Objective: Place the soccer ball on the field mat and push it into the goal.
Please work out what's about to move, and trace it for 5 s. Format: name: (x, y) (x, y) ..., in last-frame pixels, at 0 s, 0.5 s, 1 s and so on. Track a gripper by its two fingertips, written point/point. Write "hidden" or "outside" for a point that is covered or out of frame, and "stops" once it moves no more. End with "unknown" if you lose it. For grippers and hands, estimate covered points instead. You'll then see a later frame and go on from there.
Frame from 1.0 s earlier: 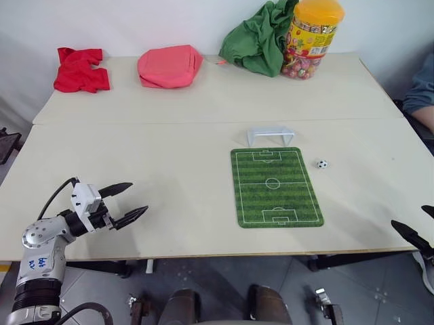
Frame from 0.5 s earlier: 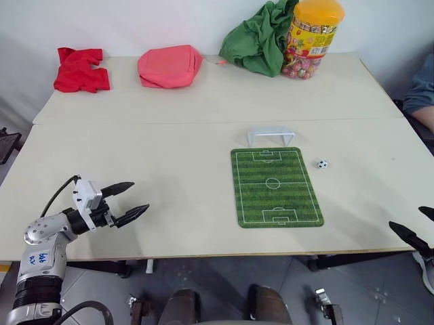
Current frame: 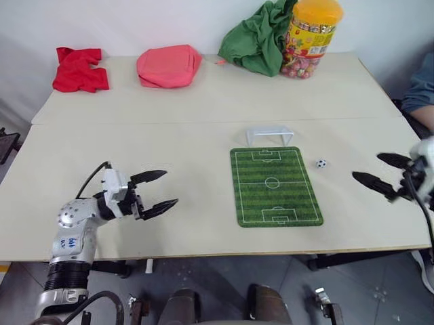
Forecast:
small black-and-white soccer ball: (321, 164) (321, 164) (323, 162) (325, 150) (293, 194) (281, 215) stops
left gripper: (167, 172)/(178, 200) (195, 156)/(207, 183) (203, 162)/(212, 191) (195, 170)/(203, 198) (185, 196)/(189, 229) (187, 208)/(189, 241) (186, 209)/(188, 242) (187, 205)/(189, 238) (189, 200)/(192, 233) (195, 196)/(195, 230) (197, 196)/(198, 230)
right gripper: (352, 173)/(376, 156) (313, 159)/(334, 146) (314, 161)/(326, 154) (315, 152)/(322, 146) (284, 198)/(285, 188) (275, 221)/(273, 211) (273, 220)/(272, 209) (274, 227)/(271, 206) (281, 220)/(279, 197) (281, 227)/(281, 223) (272, 227)/(272, 224)

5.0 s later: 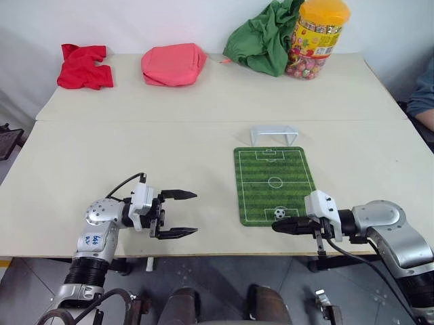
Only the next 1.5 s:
small black-and-white soccer ball: (279, 213) (273, 184) (264, 145) (262, 133)
left gripper: (197, 196)/(198, 230) (195, 191)/(198, 223) (189, 173)/(197, 202) (184, 158)/(197, 183)
right gripper: (272, 227)/(272, 224) (275, 192)/(275, 189) (297, 170)/(297, 168) (318, 175)/(319, 173)

